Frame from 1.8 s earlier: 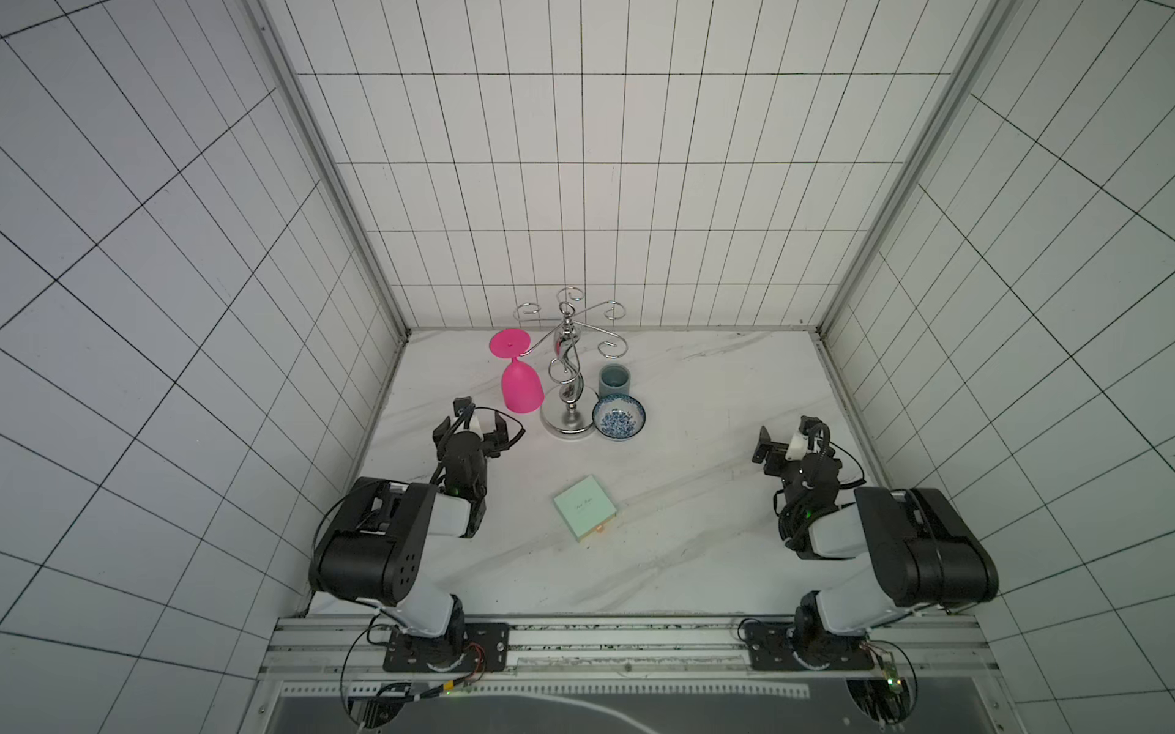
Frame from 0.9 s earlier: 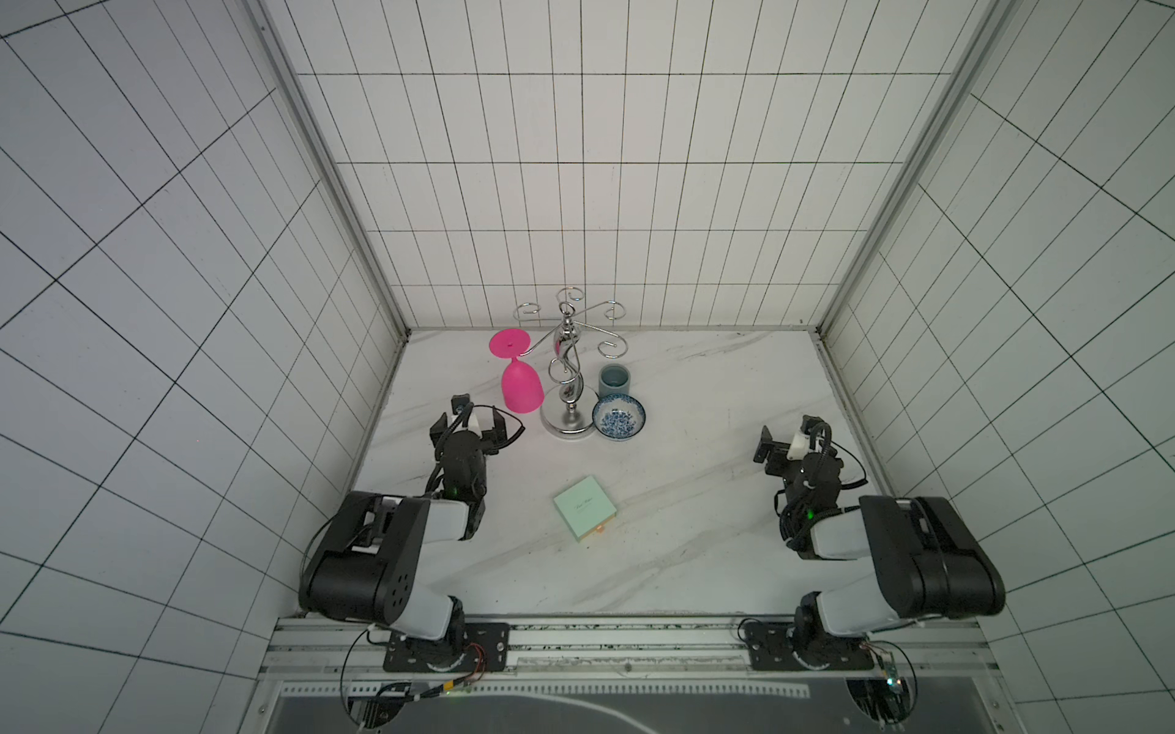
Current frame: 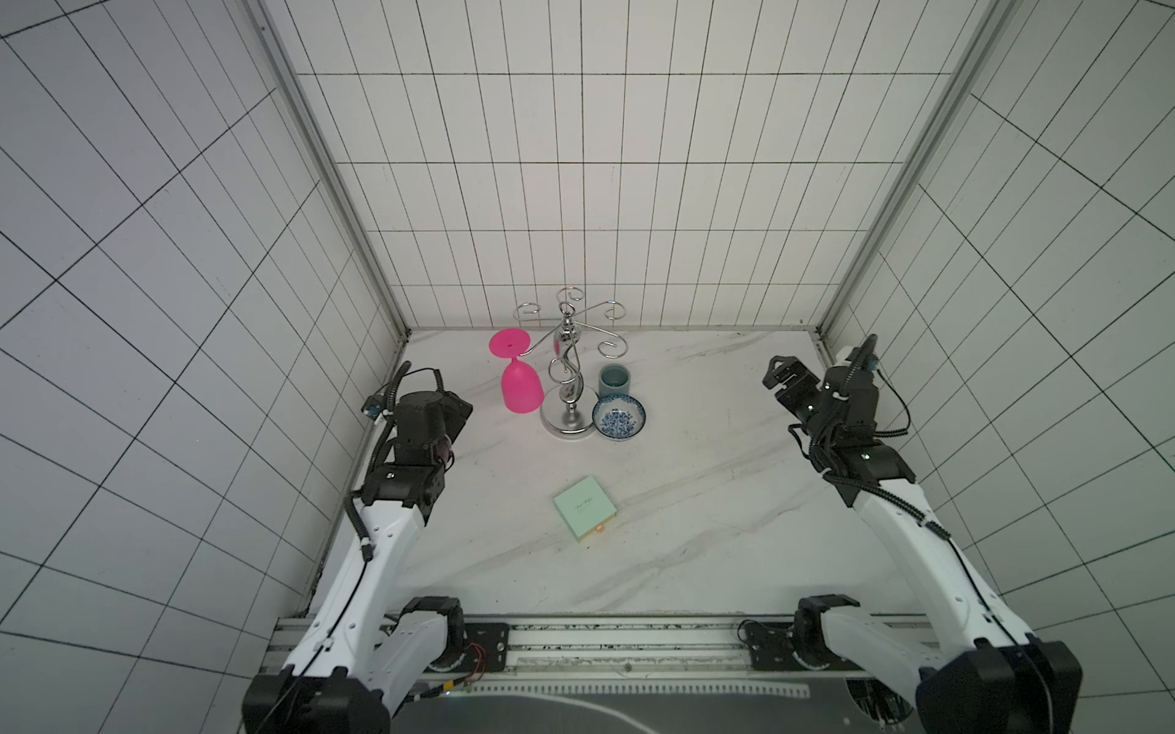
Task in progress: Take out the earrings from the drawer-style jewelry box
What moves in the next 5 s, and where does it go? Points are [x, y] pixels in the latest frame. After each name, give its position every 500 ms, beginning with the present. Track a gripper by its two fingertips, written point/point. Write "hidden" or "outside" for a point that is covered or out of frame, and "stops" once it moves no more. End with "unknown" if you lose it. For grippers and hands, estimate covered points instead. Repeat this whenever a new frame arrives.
left gripper: [452, 395]/[470, 409] [564, 512]/[571, 532] [562, 506]/[576, 531] [561, 499]/[582, 530] [562, 495]/[585, 527] stops
right gripper: [766, 382]/[777, 358] [670, 439]/[687, 462] [642, 494]/[652, 506] [622, 531]/[627, 534] [624, 532]/[634, 527] [613, 535]/[626, 524] [602, 535]/[615, 523] [600, 529]/[608, 523] [599, 525]/[604, 520] stops

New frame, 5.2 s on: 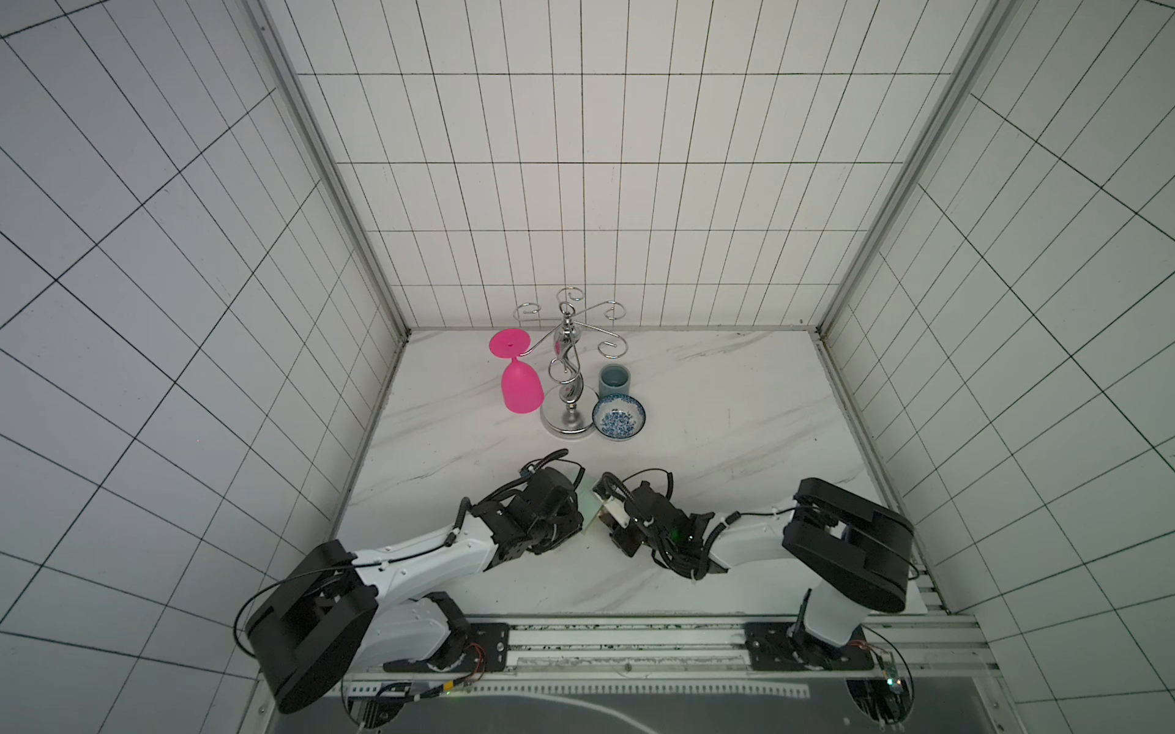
left gripper: [562, 488]/[584, 523] [560, 486]/[584, 521] [558, 484]/[582, 519] [557, 484]/[578, 519] [560, 480]/[575, 511] [574, 472]/[588, 496] [576, 473]/[592, 504] stops
right gripper: [599, 517]/[602, 514] [597, 516]/[600, 512] [597, 514]/[600, 510] [599, 513]/[603, 510] [608, 514]/[612, 510] [614, 519]/[618, 515] [617, 522]/[620, 519] [623, 528]/[627, 524] [630, 532]/[636, 527] [634, 532]/[646, 524] [623, 516]/[635, 510]

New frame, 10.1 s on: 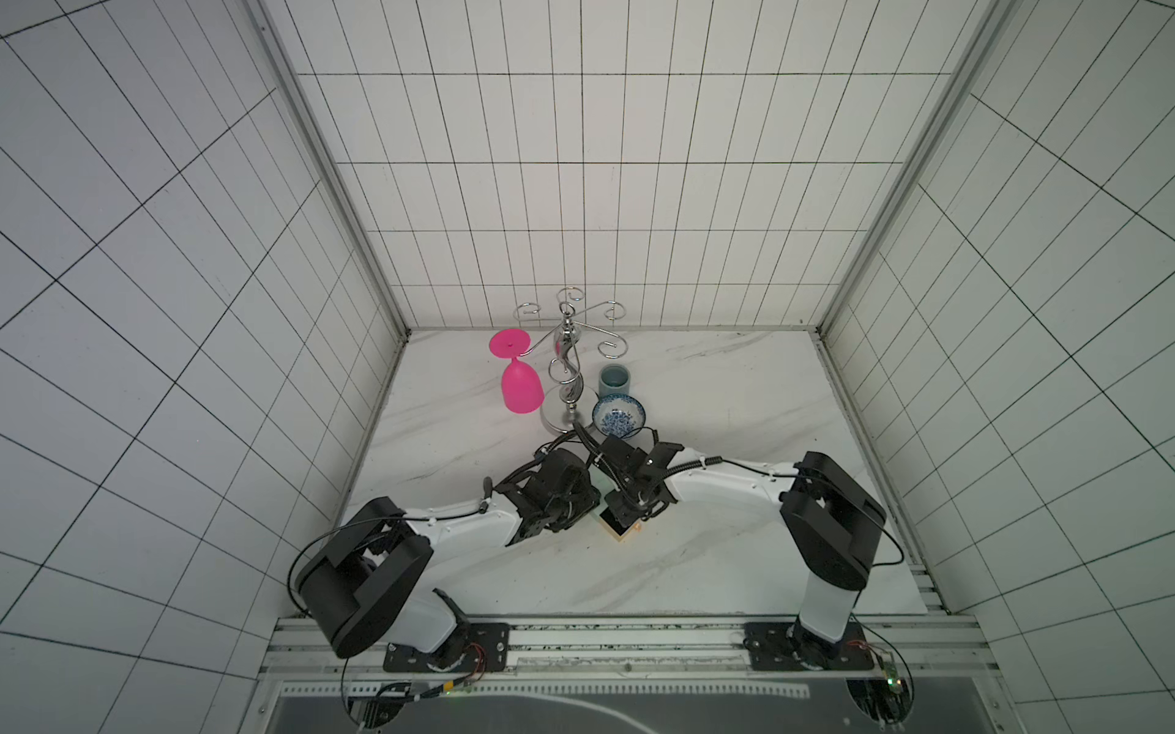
right gripper: [617, 512]/[624, 506] [617, 512]/[624, 506] [617, 512]/[624, 506] [617, 510]/[624, 505] [617, 510]/[624, 505] [618, 512]/[624, 507] [620, 512]/[624, 508] [621, 511]/[624, 508] [621, 510]/[624, 507] [631, 492]/[634, 488] [656, 480]/[660, 476]

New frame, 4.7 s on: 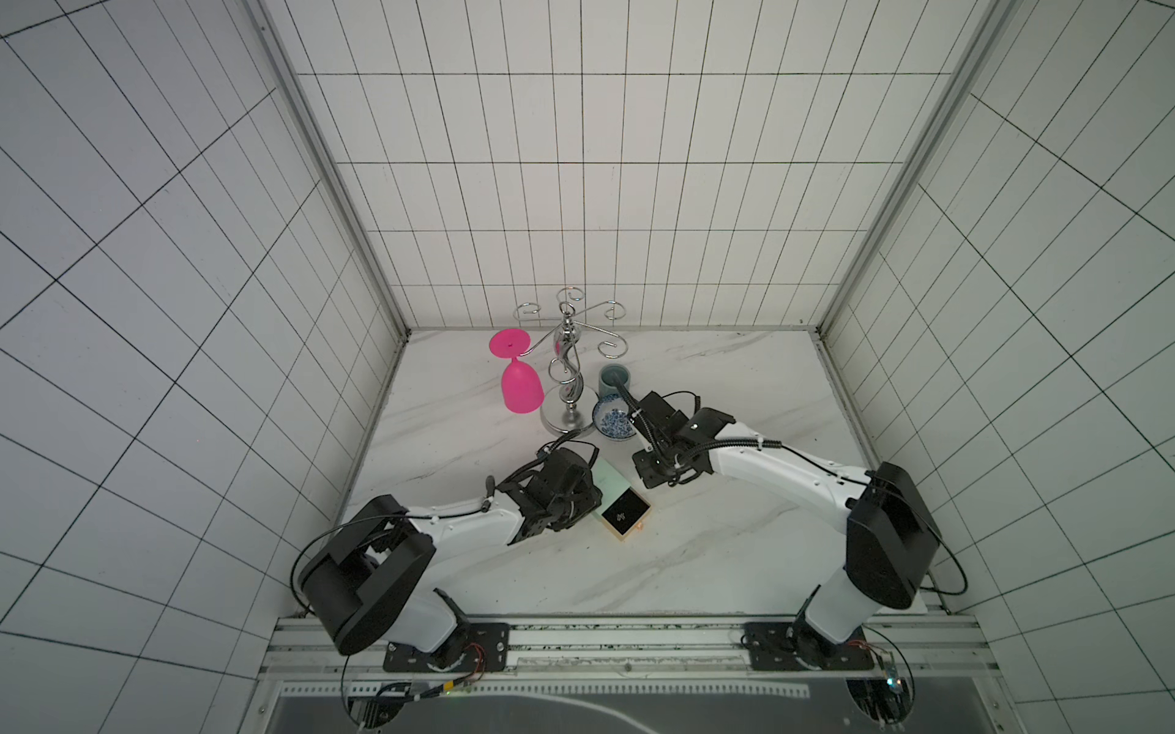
right gripper: [641, 479]/[644, 475] [667, 480]/[671, 477] [676, 482]/[680, 478] [676, 483]/[679, 479] [674, 484]/[681, 478] [668, 477]/[675, 470] [631, 509]/[638, 502] [615, 521]/[623, 514] [611, 523]/[621, 516] [610, 523]/[619, 516] [610, 512]/[619, 504]

